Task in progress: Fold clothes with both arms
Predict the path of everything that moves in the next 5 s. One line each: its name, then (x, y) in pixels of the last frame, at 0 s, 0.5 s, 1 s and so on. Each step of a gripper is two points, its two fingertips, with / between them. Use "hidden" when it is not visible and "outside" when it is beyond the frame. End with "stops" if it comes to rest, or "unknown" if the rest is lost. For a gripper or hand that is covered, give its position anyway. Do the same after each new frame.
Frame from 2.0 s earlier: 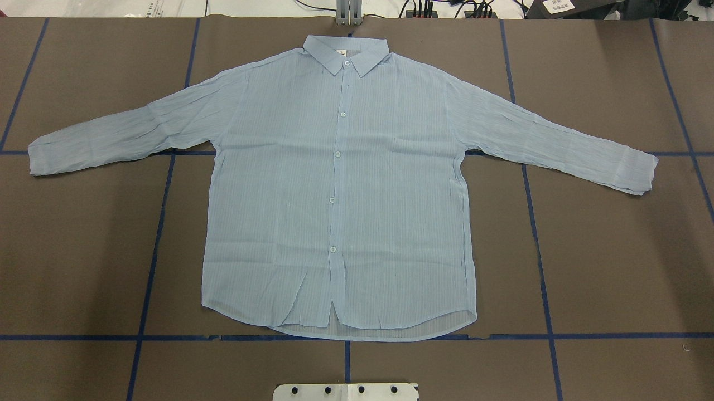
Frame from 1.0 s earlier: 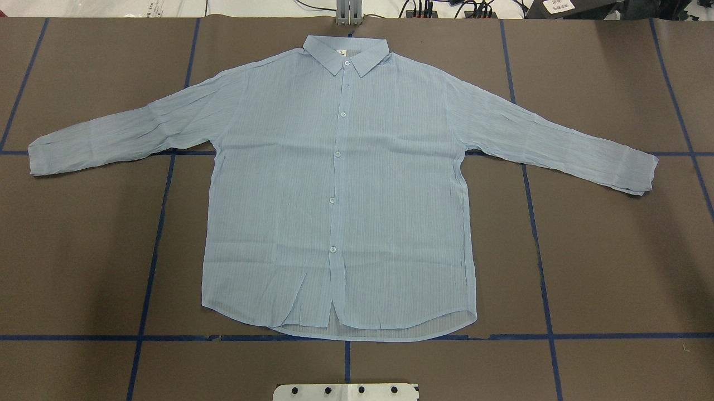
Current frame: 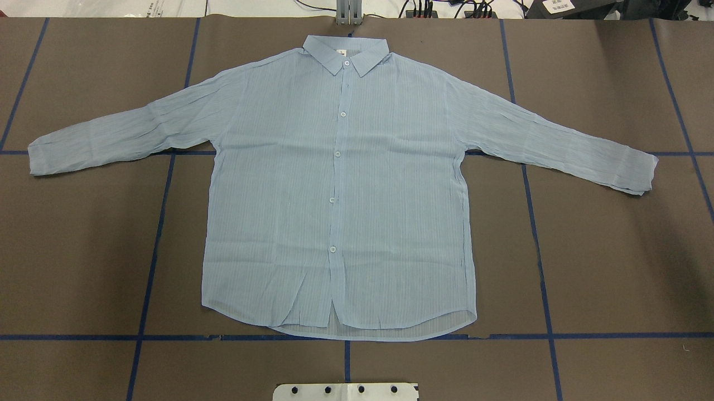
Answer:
light blue button-up shirt: (340, 184) (340, 184) (340, 184) (340, 184) (340, 184) (340, 184) (336, 183) (331, 183) (326, 185) (320, 186) (317, 187)
robot's right gripper: (706, 105)/outside (642, 132)/(681, 134) (630, 166)/(662, 170) (632, 182)/(662, 186) (634, 186)/(660, 189) (637, 183)/(642, 185) (608, 147)/(609, 147) (516, 79)/(517, 79) (395, 76)/(396, 76) (308, 85)/(309, 85) (272, 110)/(280, 110)

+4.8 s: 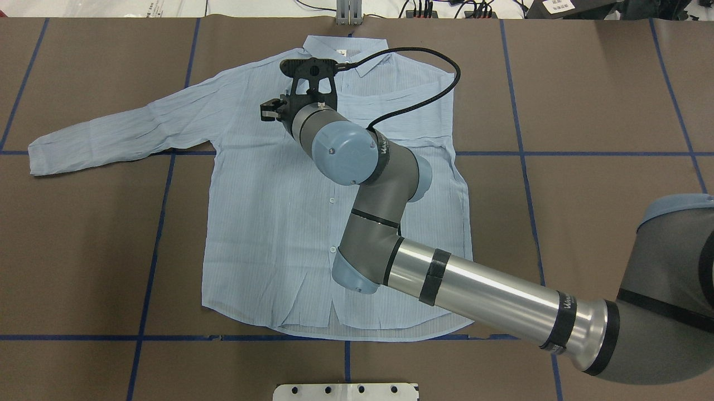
robot's left gripper: outside outside outside outside outside outside (3, 153)/(25, 154) (20, 164)/(43, 165) (20, 166)/(42, 167) (28, 167)/(50, 169) (31, 169)/(51, 171)
robot's right gripper: (284, 97)/(286, 97) (263, 117)/(288, 115) (298, 83)/(341, 84) (404, 48)/(447, 44) (540, 31)/(582, 22) (586, 33)/(628, 25) (592, 38)/(634, 30) (596, 43)/(638, 35) (601, 48)/(643, 40) stops

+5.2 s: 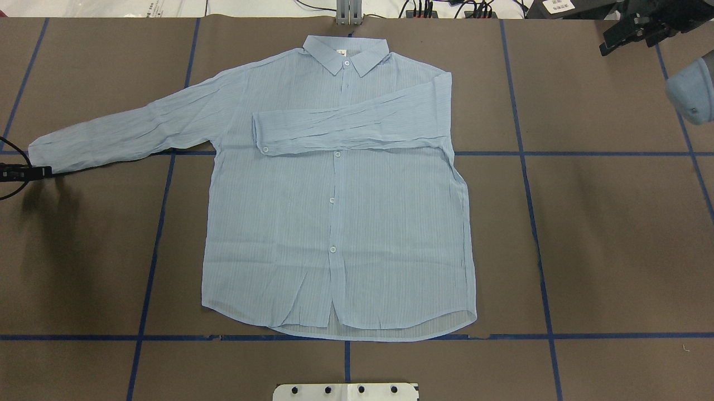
light blue button-up shirt: (317, 187) (317, 187) (317, 187) (322, 188) (331, 190) (336, 192) stops
robot's left gripper: (32, 170)/(51, 171) (40, 171)/(45, 171) (51, 163)/(51, 163) (103, 119)/(104, 119) (210, 71)/(210, 71) (315, 74)/(315, 74) (374, 125)/(374, 125) (393, 170)/(413, 166) (371, 149)/(410, 151) (345, 126)/(381, 138) (250, 132)/(282, 148)
robot's right gripper: (602, 52)/(645, 43) (602, 52)/(645, 43) (602, 51)/(645, 43) (603, 53)/(646, 45) (605, 56)/(648, 48) (606, 58)/(649, 50) (608, 61)/(651, 53) (610, 63)/(652, 56) (613, 68)/(655, 62) (616, 76)/(659, 79) (550, 111)/(591, 115)

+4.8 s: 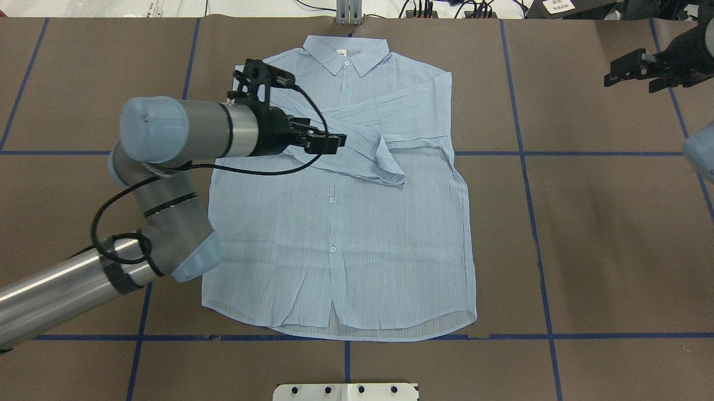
robot's left gripper: (294, 126)/(326, 142) (206, 146)/(241, 159) (190, 200)/(227, 208) (209, 263)/(248, 268) (205, 304)/(243, 306) (205, 302)/(238, 304) (200, 292)/(232, 294) (201, 293)/(229, 294) (204, 293)/(225, 294) (208, 293)/(221, 293) (217, 292)/(218, 292)
robot's right gripper: (588, 91)/(630, 96) (507, 145)/(549, 146) (504, 210)/(548, 212) (507, 254)/(551, 258) (503, 261)/(547, 266) (502, 260)/(546, 265) stops

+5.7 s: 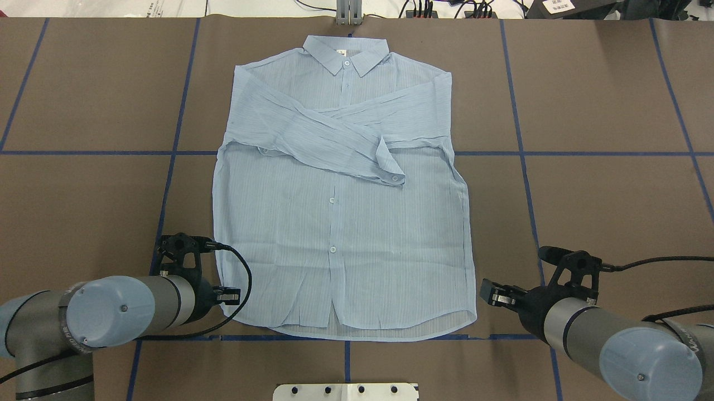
light blue button-up shirt: (343, 194) (343, 194) (343, 194) (343, 194) (343, 194) (343, 194) (348, 206) (349, 232) (347, 251) (351, 223) (352, 189)
robot's left gripper: (227, 291)/(227, 291) (229, 288)/(230, 288) (231, 287)/(231, 287) (231, 286)/(232, 286) (231, 284)/(231, 284) (231, 284)/(231, 284) (232, 281)/(233, 281) (204, 297)/(204, 297) (176, 286)/(176, 286) (212, 215)/(212, 215) (233, 138)/(233, 139)
robot's right gripper: (483, 284)/(511, 290) (456, 288)/(481, 293) (458, 294)/(484, 298) (460, 303)/(483, 306) (461, 309)/(480, 312) (471, 311)/(473, 311) (478, 311)/(478, 311) (511, 346)/(511, 346) (518, 342)/(518, 342) (535, 260)/(535, 260) (494, 175)/(494, 175)

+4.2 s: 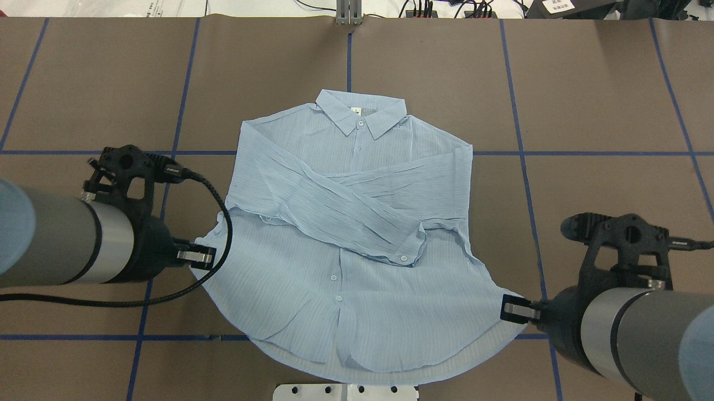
light blue button-up shirt: (350, 242) (352, 207) (354, 183) (355, 180) (355, 179) (355, 179) (355, 179) (355, 179) (355, 179) (341, 178) (317, 169)
robot's left gripper: (203, 254)/(204, 254) (220, 176)/(220, 176) (249, 116)/(250, 116) (256, 103)/(256, 103) (249, 108)/(250, 108) (221, 121)/(242, 128) (202, 161)/(237, 173) (215, 190)/(249, 201) (227, 209)/(237, 213) (216, 203)/(216, 203) (166, 137)/(166, 137)
robot's right gripper: (526, 309)/(526, 309) (525, 217)/(525, 217) (479, 151)/(479, 151) (471, 142)/(471, 142) (472, 148)/(473, 148) (452, 141)/(484, 148) (449, 140)/(491, 149) (447, 143)/(489, 152) (446, 144)/(488, 152) (442, 147)/(484, 156) (426, 155)/(468, 165)

